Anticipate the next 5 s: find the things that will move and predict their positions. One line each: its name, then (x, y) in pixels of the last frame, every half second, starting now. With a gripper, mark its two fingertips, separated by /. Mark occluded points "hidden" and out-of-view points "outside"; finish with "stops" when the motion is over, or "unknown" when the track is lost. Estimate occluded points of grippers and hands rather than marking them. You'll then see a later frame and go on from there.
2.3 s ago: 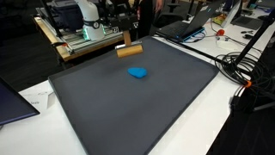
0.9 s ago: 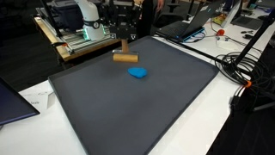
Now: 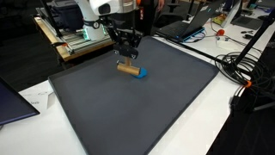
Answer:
wooden roller: (128, 68) (129, 72) (128, 74) (129, 75) (129, 77) (129, 81) (129, 78) (128, 73) (128, 66) (129, 60) (134, 57)
gripper: (121, 50)/(130, 53) (121, 57)/(130, 60) (120, 61)/(128, 64) (119, 64)/(127, 67) (119, 69)/(128, 73) (120, 71)/(129, 74) (122, 66)/(132, 70) (124, 56)/(133, 60) (125, 46)/(133, 51) (129, 40)/(137, 44) (135, 35)/(143, 39)

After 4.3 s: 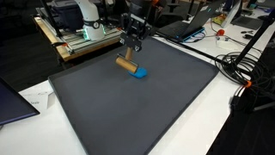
wooden roller: (128, 62) (132, 58) (135, 56) (137, 56) (138, 56) (141, 52) (145, 49) (147, 49) (148, 50) (151, 52) (155, 53)
gripper: (127, 42)/(135, 46) (133, 37)/(140, 41) (141, 33)/(148, 36) (144, 33)/(151, 36) (145, 37)/(151, 41) (148, 32)/(155, 36) (153, 26)/(161, 30) (155, 26)/(163, 31) (155, 28)/(163, 32) (157, 30)/(165, 33) (159, 34)/(167, 34)

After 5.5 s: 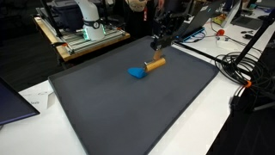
wooden roller: (155, 62) (152, 67) (151, 69) (148, 71) (144, 75) (140, 72) (139, 63) (139, 55) (137, 56) (138, 60) (139, 64)
gripper: (157, 44)/(165, 42) (152, 52)/(159, 48) (147, 56)/(155, 51) (139, 63)/(147, 57) (132, 70)/(140, 63) (131, 64)/(140, 58) (129, 47)/(139, 44) (132, 36)/(142, 36) (131, 37)/(140, 37) (133, 42)/(142, 43) (134, 47)/(142, 48)

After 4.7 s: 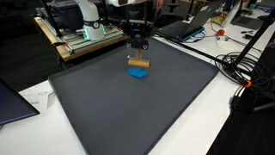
wooden roller: (139, 61) (139, 66) (140, 69) (140, 70) (140, 70) (140, 71) (139, 72) (139, 72) (139, 73) (139, 74) (139, 75)
gripper: (133, 44)/(142, 45) (134, 48)/(142, 50) (135, 51)/(143, 54) (136, 52)/(144, 56) (138, 53)/(145, 57) (137, 55)/(145, 59) (133, 58)/(141, 61) (132, 59)/(140, 63) (132, 60)/(140, 63) stops

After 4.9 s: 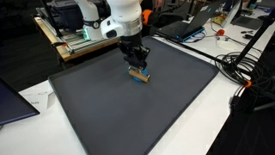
wooden roller: (139, 74) (138, 77) (133, 84) (127, 92) (128, 89) (126, 83) (131, 75) (134, 69) (139, 65) (145, 64) (151, 64)
gripper: (131, 61)/(139, 65) (131, 63)/(139, 66) (123, 72)/(132, 75) (122, 73)/(131, 77) (127, 69)/(135, 73) (126, 62)/(135, 67) (131, 54)/(140, 59) (134, 49)/(143, 53) (142, 44)/(152, 47) (149, 44)/(158, 46) (156, 46)/(164, 47)

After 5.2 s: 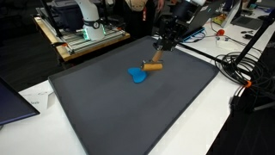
wooden roller: (153, 64) (156, 63) (157, 64) (153, 64) (144, 66) (134, 72) (129, 76) (126, 77) (124, 76) stops
gripper: (160, 45)/(166, 46) (164, 44)/(171, 45) (162, 45)/(169, 45) (154, 47)/(164, 46) (136, 49)/(147, 49) (123, 55)/(132, 58) (118, 59)/(124, 64) (113, 61)/(117, 67) (111, 59)/(115, 65) (110, 60)/(113, 66) (109, 61)/(112, 67)

